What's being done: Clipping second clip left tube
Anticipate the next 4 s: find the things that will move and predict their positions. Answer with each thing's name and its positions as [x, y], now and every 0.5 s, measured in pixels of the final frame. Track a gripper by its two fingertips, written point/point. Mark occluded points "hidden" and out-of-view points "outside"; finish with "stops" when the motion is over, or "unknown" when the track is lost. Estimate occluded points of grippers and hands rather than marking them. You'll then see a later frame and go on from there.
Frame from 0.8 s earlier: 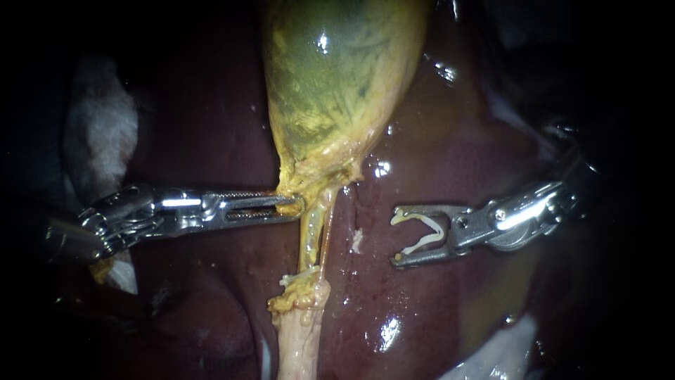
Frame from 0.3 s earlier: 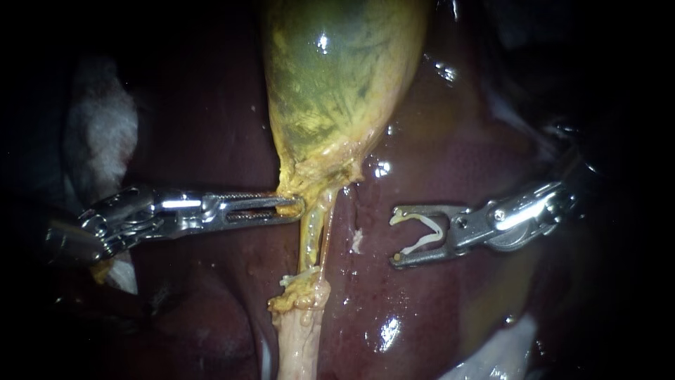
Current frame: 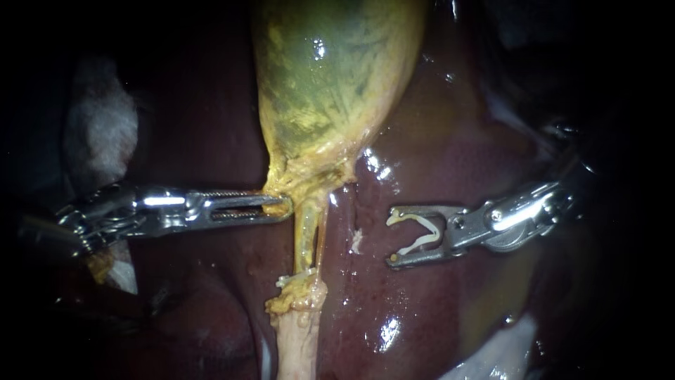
white surgical clip: [415, 234] [401, 239] [353, 250] [304, 242] [308, 246] [305, 251] [293, 257] [284, 256] [284, 255]
green gallbladder with duct: [333, 103] [319, 97] stops
left gripper: [288, 198]/[287, 216] [258, 180]/[258, 196] [258, 180]/[258, 196] [259, 183]/[259, 197] [261, 185]/[261, 201] [263, 186]/[263, 203] stops
right gripper: [391, 210]/[388, 263] [377, 214]/[372, 267] [331, 225]/[319, 279] [289, 223]/[269, 261] [292, 227]/[275, 265] [291, 234]/[274, 270] [283, 240]/[263, 275] [274, 241]/[255, 272] [274, 240]/[254, 272]

